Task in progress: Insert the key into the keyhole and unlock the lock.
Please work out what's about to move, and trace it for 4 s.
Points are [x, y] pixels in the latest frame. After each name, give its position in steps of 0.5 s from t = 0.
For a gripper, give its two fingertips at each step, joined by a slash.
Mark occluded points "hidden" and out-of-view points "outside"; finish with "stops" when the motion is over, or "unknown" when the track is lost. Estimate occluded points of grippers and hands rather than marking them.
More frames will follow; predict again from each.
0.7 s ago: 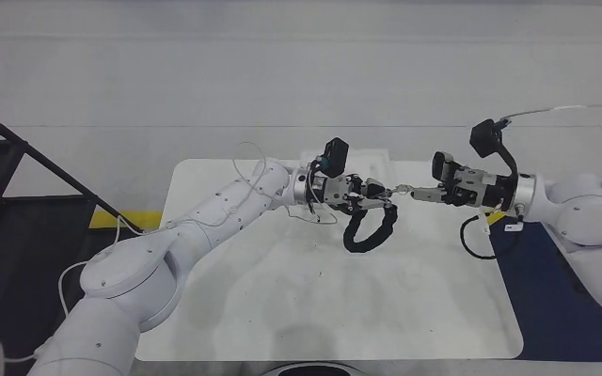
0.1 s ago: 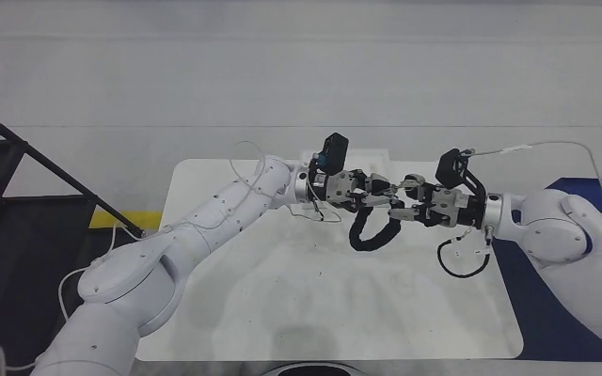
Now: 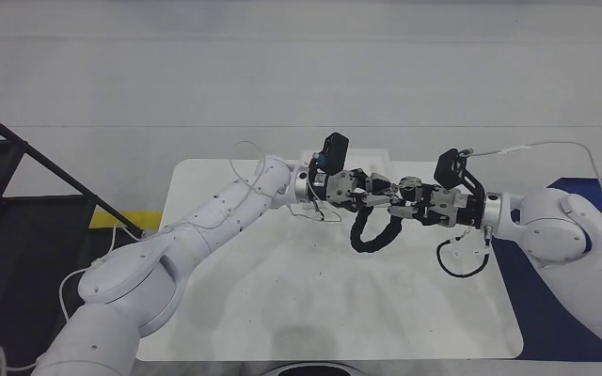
black chain lock: [376, 221] [374, 218] [366, 224] [359, 239] [360, 246] [359, 252] [358, 257] stops
small silver key: [404, 186] [390, 177] [371, 187] [357, 218] [361, 239] [368, 258] [374, 273] stops
left gripper: [389, 185]/[390, 199] [373, 178]/[374, 190] [354, 187]/[356, 198] [342, 215]/[341, 225] [338, 210]/[336, 229] [327, 169]/[326, 208] [312, 132]/[311, 189] [277, 113]/[279, 174] [248, 97]/[253, 162]
right gripper: [401, 188]/[389, 211] [403, 193]/[398, 209] [401, 207]/[401, 218] [396, 229]/[393, 237] [401, 219]/[390, 236] [411, 173]/[397, 211] [421, 133]/[405, 188] [434, 117]/[414, 170] [445, 104]/[422, 155]

